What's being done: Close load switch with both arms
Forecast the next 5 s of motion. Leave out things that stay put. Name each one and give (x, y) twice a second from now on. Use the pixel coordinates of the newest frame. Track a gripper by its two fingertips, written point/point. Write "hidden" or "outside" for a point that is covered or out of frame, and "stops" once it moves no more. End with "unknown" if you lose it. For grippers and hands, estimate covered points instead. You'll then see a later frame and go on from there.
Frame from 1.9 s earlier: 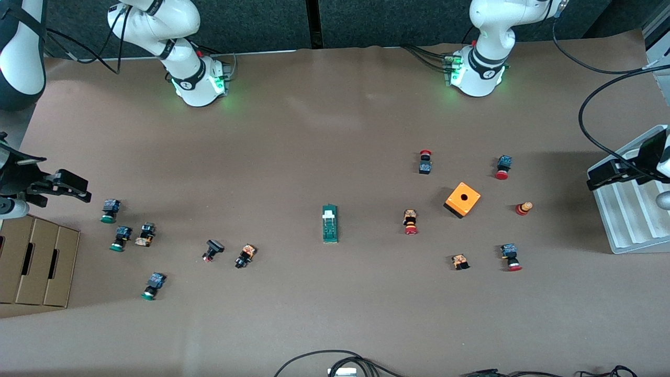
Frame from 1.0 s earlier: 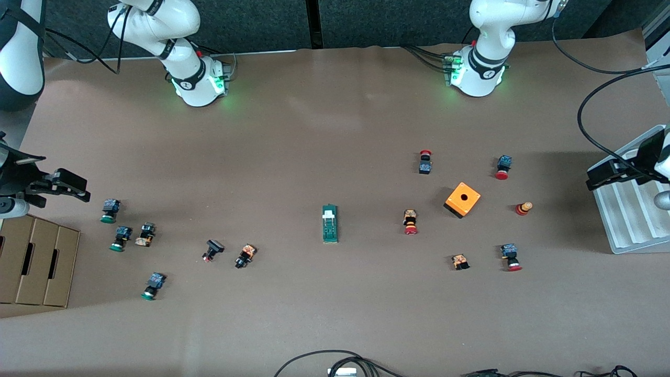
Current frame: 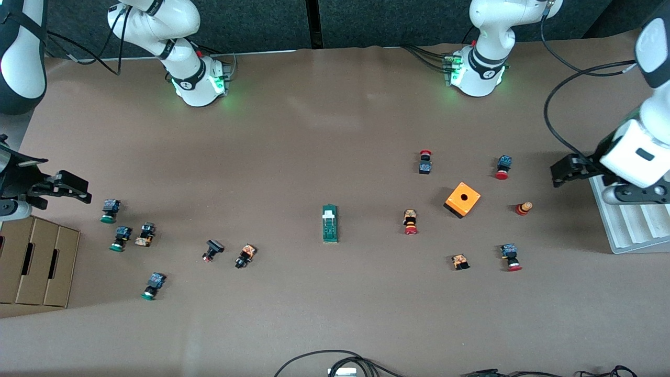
robot's left gripper: (556, 184)/(602, 182) (515, 174)/(561, 174) (475, 166)/(520, 171) (455, 164)/(499, 172) (414, 174)/(456, 184) (358, 180)/(398, 185) (324, 184)/(360, 182) (308, 188)/(341, 185) (304, 197)/(334, 195) (310, 208)/(339, 207) (315, 215)/(343, 214)
robot's right gripper: (48, 206)/(89, 200) (48, 206)/(88, 201) (47, 206)/(87, 201) (46, 206)/(86, 201) (46, 206)/(87, 201) (47, 207)/(87, 202) (47, 207)/(86, 203) (49, 209)/(88, 204) (54, 211)/(92, 207) (65, 218)/(102, 214) (92, 227)/(126, 226)

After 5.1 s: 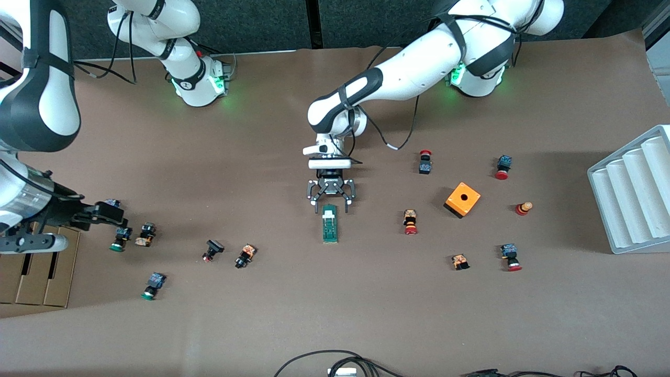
robot's right gripper: (91, 227)/(125, 225) (65, 212)/(103, 208) (55, 201)/(93, 199) (53, 198)/(91, 195) (58, 197)/(95, 195) (119, 194)/(148, 203) (183, 187)/(202, 208) (265, 183)/(278, 210) (301, 192)/(310, 220) (318, 198)/(327, 223) (326, 202)/(335, 224)

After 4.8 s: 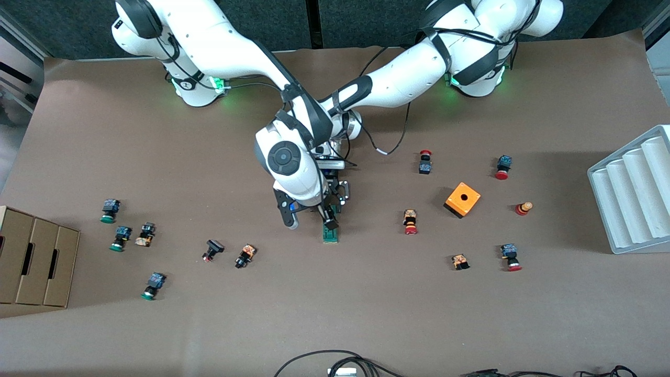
robot's right gripper: (325, 200)/(334, 223) (328, 203)/(336, 223) (330, 201)/(338, 218) (328, 207)/(333, 221) (326, 208)/(331, 221) (326, 210)/(331, 221) (327, 211)/(330, 219) (326, 211)/(330, 219) (328, 215)/(330, 220) (328, 217)/(329, 221) (326, 222)/(328, 226)

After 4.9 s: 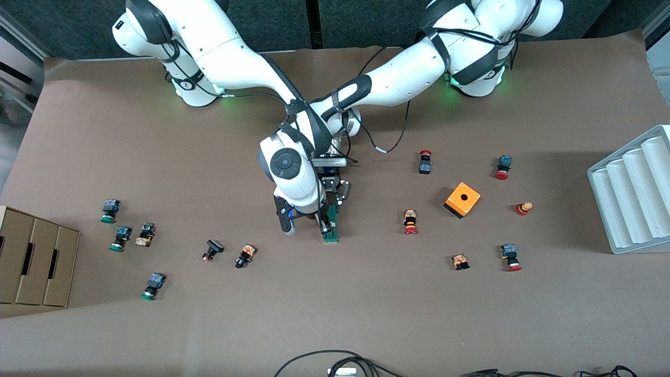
robot's left gripper: (321, 216)/(337, 215) (321, 216)/(337, 215) (321, 216)/(337, 215) (321, 216)/(337, 215) (321, 216)/(337, 215) (322, 216)/(337, 215) (320, 215)/(339, 214) (316, 212)/(343, 210) (308, 204)/(336, 202) (298, 191)/(330, 189) (300, 176)/(335, 173)
robot's right gripper: (326, 221)/(328, 226) (327, 225)/(328, 229) (326, 231)/(328, 237) (325, 238)/(327, 244) (326, 239)/(328, 245) (311, 239)/(319, 257) (256, 239)/(275, 262) (153, 211)/(182, 223) (67, 178)/(103, 177) (64, 176)/(102, 173) (58, 176)/(97, 174)

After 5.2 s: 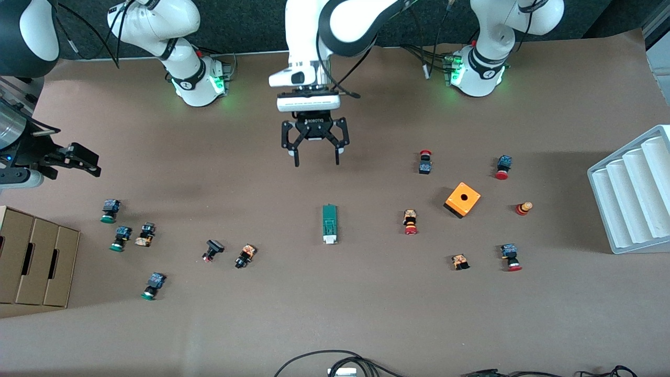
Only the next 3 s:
robot's left gripper: (298, 170)/(335, 167) (301, 154)/(341, 155) (323, 146)/(366, 150) (392, 159)/(439, 163) (449, 174)/(494, 173) (509, 186)/(549, 182) (525, 203)/(564, 198)

